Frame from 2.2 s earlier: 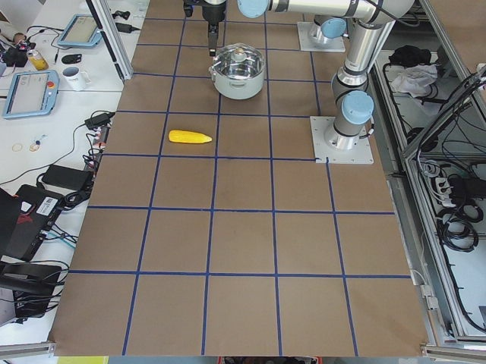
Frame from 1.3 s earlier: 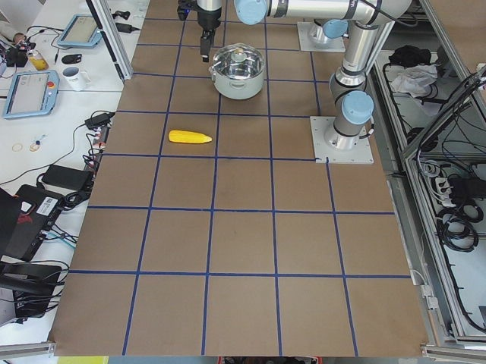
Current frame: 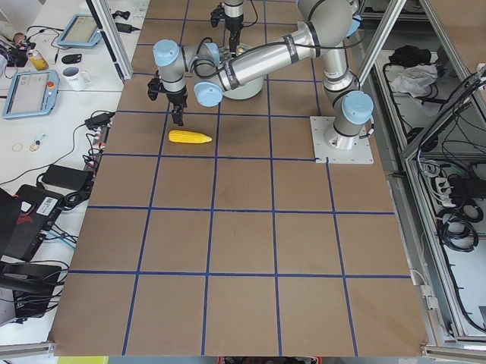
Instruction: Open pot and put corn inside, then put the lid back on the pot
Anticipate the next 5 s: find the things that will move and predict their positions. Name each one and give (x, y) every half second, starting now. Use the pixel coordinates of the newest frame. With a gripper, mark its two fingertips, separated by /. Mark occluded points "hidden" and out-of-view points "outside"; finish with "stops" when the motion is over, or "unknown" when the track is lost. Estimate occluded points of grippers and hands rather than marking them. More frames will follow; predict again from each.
yellow corn cob: (189, 137) (189, 137) (189, 137) (189, 137) (190, 129) (192, 106) (205, 78) (222, 51) (232, 53) (241, 57) (244, 61)
glass pot lid: (238, 61) (238, 61) (238, 61) (237, 46) (239, 21) (243, 4) hidden hidden hidden hidden hidden
robot's left gripper: (182, 125)/(185, 108) (184, 137)/(187, 120) (185, 143)/(187, 127) (183, 143)/(185, 132) (183, 137)/(184, 129) (187, 113)/(187, 106) (196, 74)/(196, 68) (217, 53)/(217, 48) (236, 57)/(235, 52) (239, 62)/(239, 57) (239, 66)/(239, 61)
robot's right gripper: (234, 57)/(237, 45) (236, 59)/(238, 48) (236, 57)/(238, 51) (234, 47)/(236, 41) (236, 15)/(237, 9) outside outside stops

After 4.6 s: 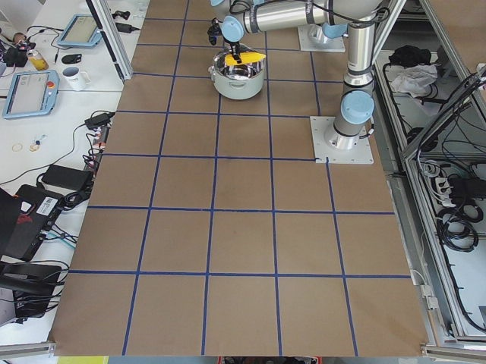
yellow corn cob: (244, 58) (244, 63) (241, 67) (238, 71) stops
glass pot lid: hidden hidden hidden hidden hidden hidden (241, 24) (240, 35) (240, 48) (240, 58) (240, 59)
robot's left gripper: (239, 63)/(239, 58) (239, 67)/(239, 62) (239, 69)/(239, 64) (238, 67)/(237, 54) (236, 60)/(236, 46) (221, 53)/(221, 41) (215, 55)/(215, 41) (215, 58)/(215, 44) stops
robot's right gripper: outside outside outside outside outside outside (236, 12)/(237, 6) (236, 44)/(238, 37) (237, 52)/(239, 45) (238, 54)/(239, 47) (237, 56)/(239, 49)

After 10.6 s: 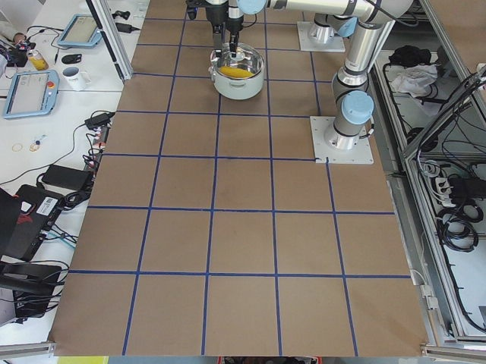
robot's right gripper: (234, 57)/(235, 50) (233, 57)/(235, 50) (233, 57)/(235, 51) (233, 55)/(235, 49) (235, 56)/(237, 50) (236, 57)/(238, 51) (235, 56)/(237, 50) (234, 56)/(237, 49) (233, 39)/(236, 28) outside outside

